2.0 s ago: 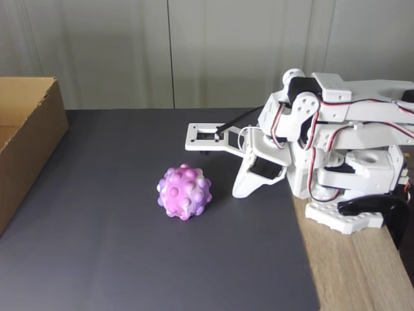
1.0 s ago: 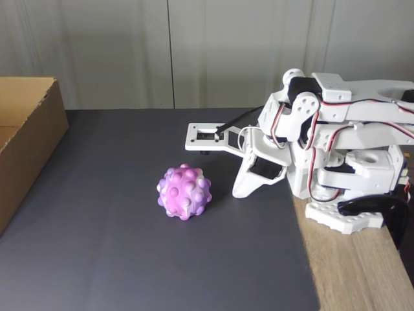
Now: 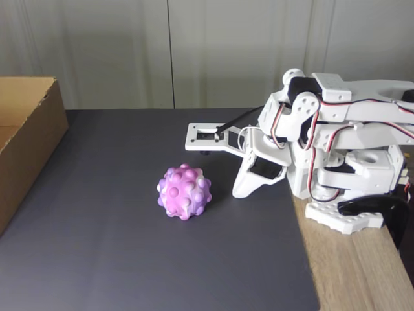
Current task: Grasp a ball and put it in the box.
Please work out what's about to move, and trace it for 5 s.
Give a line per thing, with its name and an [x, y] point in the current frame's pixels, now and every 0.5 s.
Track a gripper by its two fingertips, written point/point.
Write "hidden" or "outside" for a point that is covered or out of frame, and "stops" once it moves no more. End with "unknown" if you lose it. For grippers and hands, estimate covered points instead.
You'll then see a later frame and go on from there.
gripper: [152, 122]/[152, 122] [152, 122]/[152, 122] [152, 122]/[152, 122] [153, 119]/[153, 119] [154, 116]/[154, 117] [151, 107]/[152, 109] [151, 72]/[152, 73] [121, 35]/[122, 36] [88, 42]/[90, 48] [84, 58]/[99, 93] [76, 82]/[103, 131]

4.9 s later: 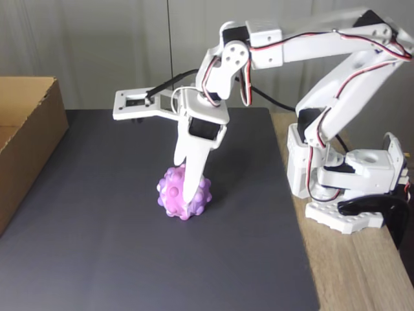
pink and purple bumpy ball: [184, 192] [183, 192] [191, 192] [173, 166] [118, 116] [56, 72] [12, 63] [0, 68] hidden hidden [2, 117]
gripper: [78, 76]/[103, 125] [74, 100]/[100, 144] [83, 114]/[98, 139] [74, 83]/[83, 100] outside/[26, 2] outside outside outside outside outside outside

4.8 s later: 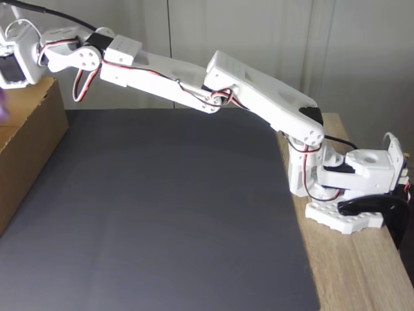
pink and purple bumpy ball: [0, 107] [4, 131] [6, 141] stops
gripper: outside outside outside outside outside outside outside [123, 46]/[123, 48] [140, 74]/[140, 75] [151, 70]/[151, 71] [156, 82]/[156, 82]

